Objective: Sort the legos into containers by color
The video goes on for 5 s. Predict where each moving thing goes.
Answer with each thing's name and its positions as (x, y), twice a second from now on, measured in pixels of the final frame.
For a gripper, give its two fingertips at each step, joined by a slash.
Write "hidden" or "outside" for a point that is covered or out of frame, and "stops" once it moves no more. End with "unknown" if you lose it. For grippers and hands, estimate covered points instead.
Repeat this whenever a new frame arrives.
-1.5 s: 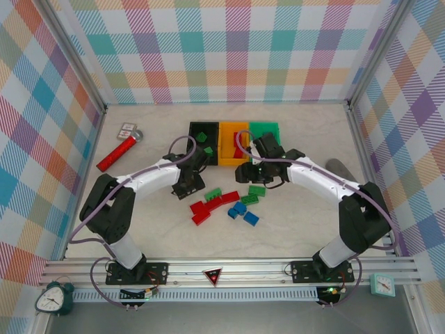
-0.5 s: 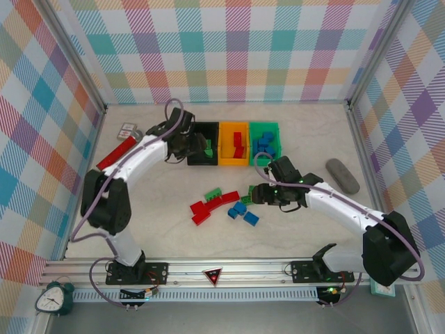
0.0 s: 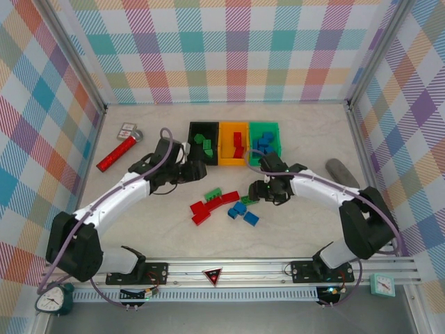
green lego brick: hidden hidden (254, 186) (250, 183) hidden hidden hidden hidden (199, 152) stops
robot's left gripper: (190, 174)/(204, 171) (187, 184)/(200, 181) (191, 184)/(204, 181) (192, 183)/(205, 180) (191, 184)/(204, 182) (189, 189)/(202, 186) (191, 194)/(204, 190) (196, 195)/(210, 192) (197, 192)/(212, 189) (201, 196)/(219, 194) (203, 199)/(221, 193)
robot's right gripper: (253, 197)/(269, 198) (247, 187)/(265, 188) (244, 186)/(261, 187) (240, 185)/(257, 185) (242, 185)/(255, 184) (218, 161)/(231, 160) (197, 138)/(213, 136) (203, 139)/(219, 138) (216, 161)/(231, 158) (245, 177)/(262, 175) (251, 182)/(268, 181)

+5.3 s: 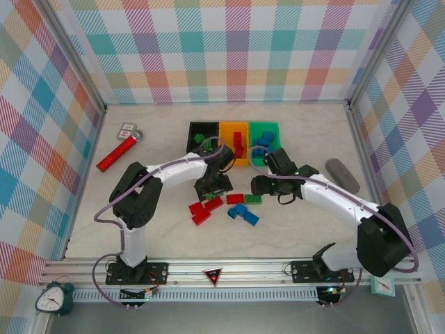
green lego brick: (214, 194) hidden hidden hidden (206, 136) (207, 137) (210, 139) stops
green lego brick: (252, 199) (252, 199) (252, 199) (252, 199) (252, 199) (252, 199) (251, 200) (254, 202) (254, 191) (208, 143) (197, 129)
red lego brick: (235, 199) (235, 200) (235, 200) (235, 200) (235, 200) (233, 201) (231, 203) (228, 205) stops
robot's left gripper: (207, 198)/(225, 192) (209, 198)/(223, 194) (210, 185)/(224, 181) (200, 154)/(214, 150) (196, 136)/(210, 133) (189, 139)/(212, 135) (183, 150)/(207, 146) (180, 167)/(203, 163) (179, 172)/(202, 168) (171, 187)/(193, 180) (164, 191)/(188, 184)
robot's right gripper: (256, 187)/(273, 186) (261, 189)/(278, 189) (264, 193)/(281, 193) (266, 195)/(284, 196) (265, 199)/(282, 200) (259, 210)/(276, 212) (245, 198)/(262, 199) (244, 197)/(259, 196) (246, 189)/(260, 188) (205, 139)/(218, 139) (190, 125)/(202, 125)

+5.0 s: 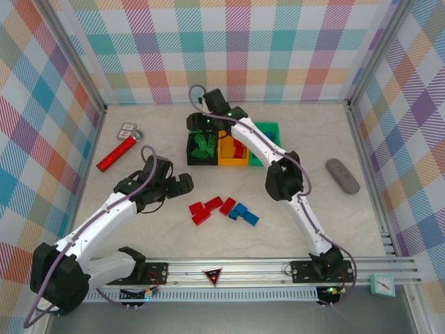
blue lego brick: (251, 219) (251, 219) (251, 219) (251, 219) hidden hidden hidden hidden hidden (260, 137) (260, 137)
robot's left gripper: (164, 191)/(187, 184) (165, 192)/(188, 184) (168, 190)/(191, 183) (176, 189)/(198, 181) (179, 189)/(200, 180) (179, 188)/(200, 179) (179, 188)/(200, 179) (179, 188)/(200, 180) (178, 191)/(199, 183) stops
robot's right gripper: (189, 125)/(202, 125) (191, 134)/(206, 133) (210, 170)/(226, 165) (246, 211)/(263, 207) (246, 222)/(262, 218) (250, 220)/(257, 218) (255, 188)/(262, 188) (256, 139)/(263, 141) (251, 143)/(264, 145) (236, 187)/(249, 184) (234, 208)/(248, 204)

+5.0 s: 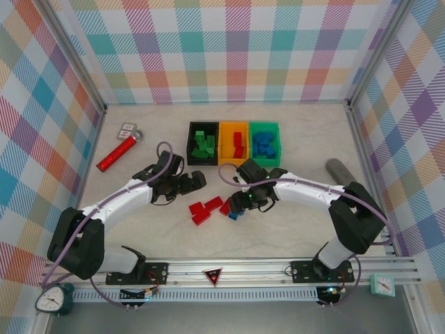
blue lego brick: (238, 208) (238, 208) (240, 207) (242, 206) hidden hidden (265, 140) hidden (268, 137) stops
robot's right gripper: (234, 208)/(248, 204) (234, 208)/(248, 204) (238, 205)/(252, 202) (236, 208)/(250, 204) (240, 204)/(247, 202) (258, 152)/(265, 153) (258, 133)/(270, 136) (252, 152)/(266, 153) (235, 201)/(248, 196) (231, 220)/(243, 213) (232, 215)/(238, 212)

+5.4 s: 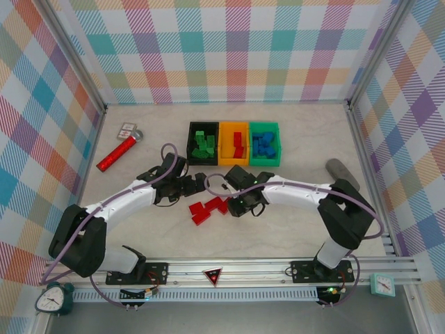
red lego brick: (226, 205) (226, 205) (226, 205) (226, 205) (226, 205) (226, 205) (228, 205) (231, 200) (236, 176) (231, 151) (229, 142)
robot's right gripper: (234, 210)/(238, 207) (257, 170)/(261, 170) (263, 144)/(270, 145) (254, 152)/(265, 152) (229, 191)/(239, 187) (227, 210)/(242, 209) (218, 207)/(234, 209) (228, 206)/(239, 206) (235, 195)/(242, 195) (229, 136)/(236, 137) (223, 140)/(235, 142)

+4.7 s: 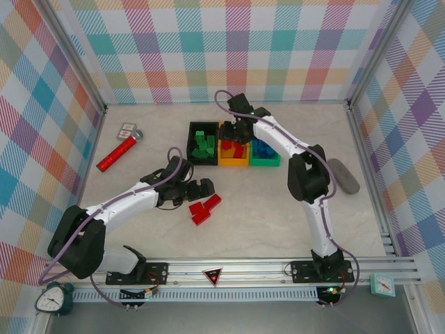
red lego brick: (212, 202) (212, 202) (212, 202) (212, 202) (213, 203) (217, 199) (223, 181) (230, 158) (229, 152) stops
robot's left gripper: (189, 198)/(211, 191) (192, 195)/(213, 189) (200, 190)/(221, 189) (205, 193)/(221, 198) (209, 201)/(221, 207) (213, 201)/(219, 204) (229, 168)/(236, 169) (229, 147)/(239, 148) (222, 149)/(236, 149) (203, 169)/(218, 167) (187, 184)/(202, 180)
robot's right gripper: (222, 137)/(233, 138) (229, 145)/(242, 146) (248, 171)/(261, 171) (257, 180)/(271, 181) (259, 183)/(274, 184) (259, 183)/(274, 184) (262, 186)/(276, 186) (271, 191)/(286, 192) (269, 193)/(284, 194) (247, 205)/(260, 204) (205, 223)/(220, 214)

